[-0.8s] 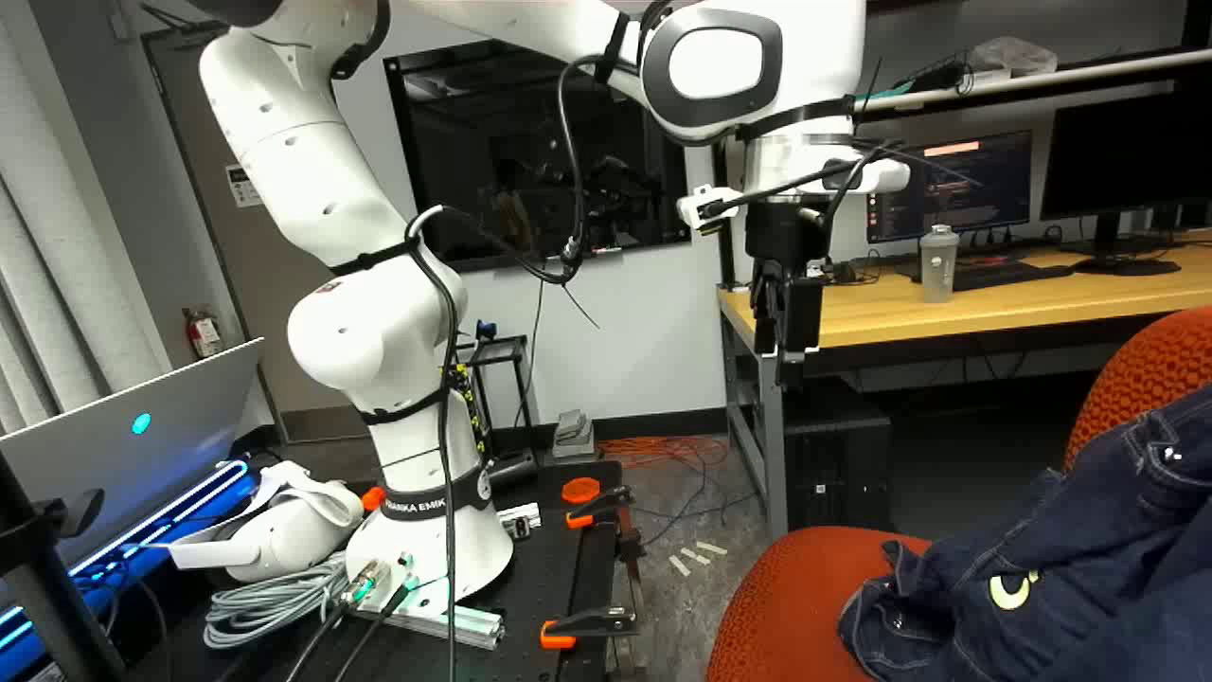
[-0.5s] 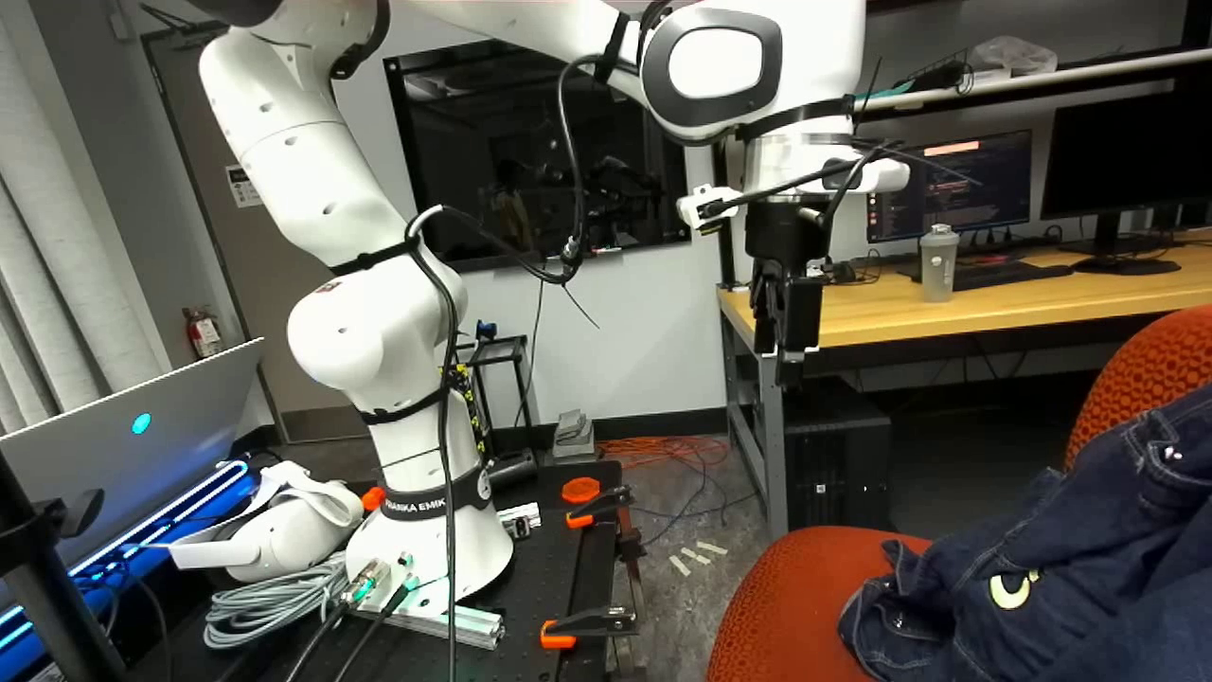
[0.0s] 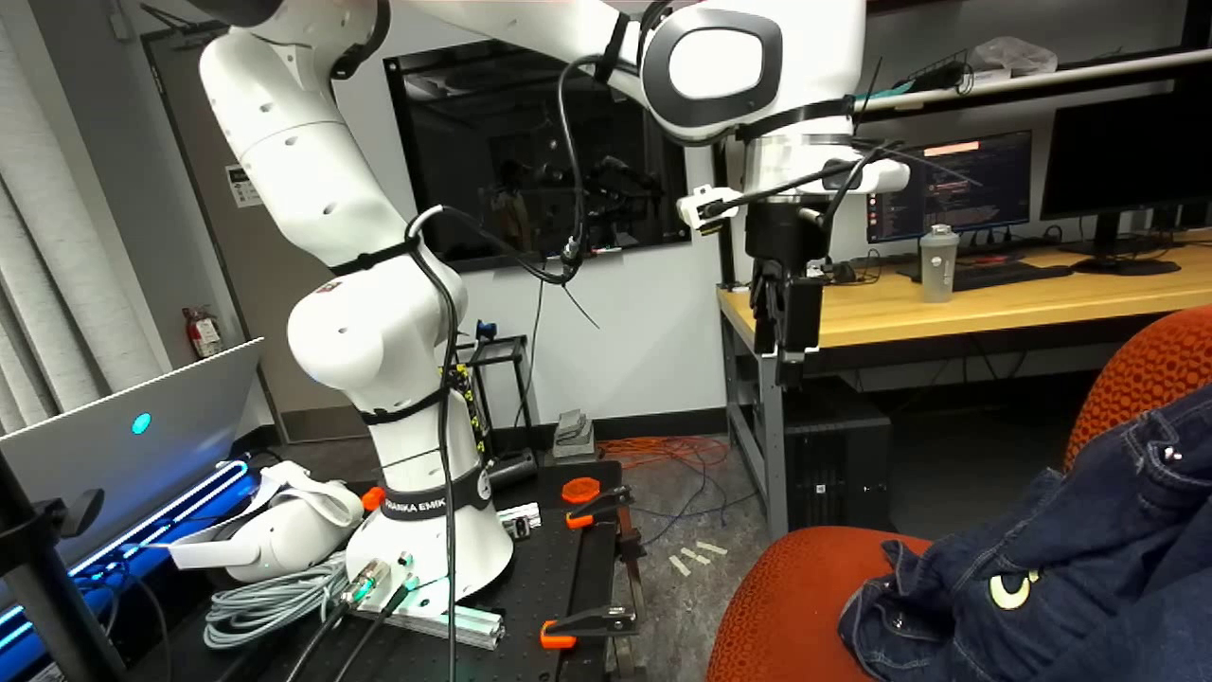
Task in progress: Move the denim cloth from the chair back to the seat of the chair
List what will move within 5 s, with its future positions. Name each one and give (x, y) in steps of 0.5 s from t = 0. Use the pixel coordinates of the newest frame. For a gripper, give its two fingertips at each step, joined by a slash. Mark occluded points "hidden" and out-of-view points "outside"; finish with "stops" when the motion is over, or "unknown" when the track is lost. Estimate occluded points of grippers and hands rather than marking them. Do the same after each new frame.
gripper: (787, 384)/(766, 355) (815, 384)/(792, 355) (896, 404)/(867, 371) (951, 413)/(914, 378) (954, 426)/(915, 391) (989, 440)/(954, 407) (1039, 461)/(1015, 423) (1096, 460)/(1074, 420) (1136, 477)/(1115, 434) (1150, 498)/(1135, 459) (1146, 482)/(1141, 468)

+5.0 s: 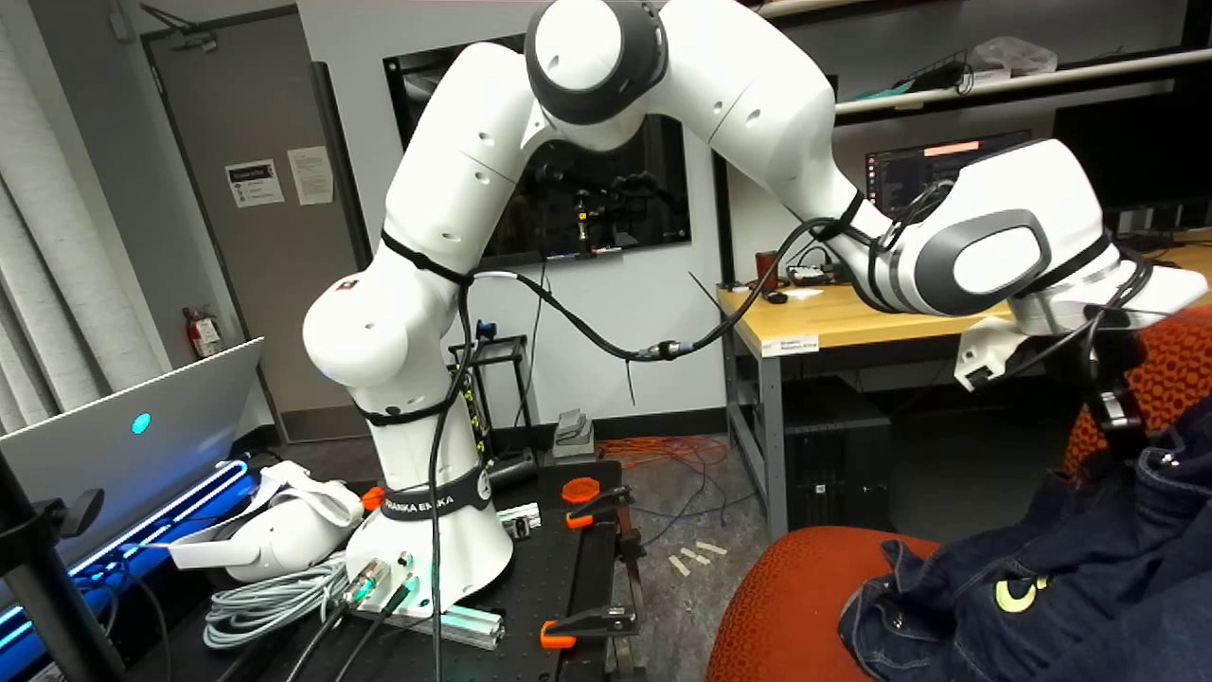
dark blue denim cloth: (1079, 580) (1058, 546) (1036, 530) (1022, 534) (996, 543) (962, 554) (928, 565) (960, 570) (966, 582) (948, 583) (946, 584)
gripper: (1146, 482)/(1141, 468) (1011, 444)/(1007, 440) (855, 443)/(851, 440) (806, 451)/(801, 448) (781, 450)/(775, 447) (771, 432)/(765, 429) (870, 402)/(863, 399) (962, 444)/(952, 440) (1005, 472)/(955, 448) (1023, 448)/(956, 419) (1005, 409)/(941, 385)

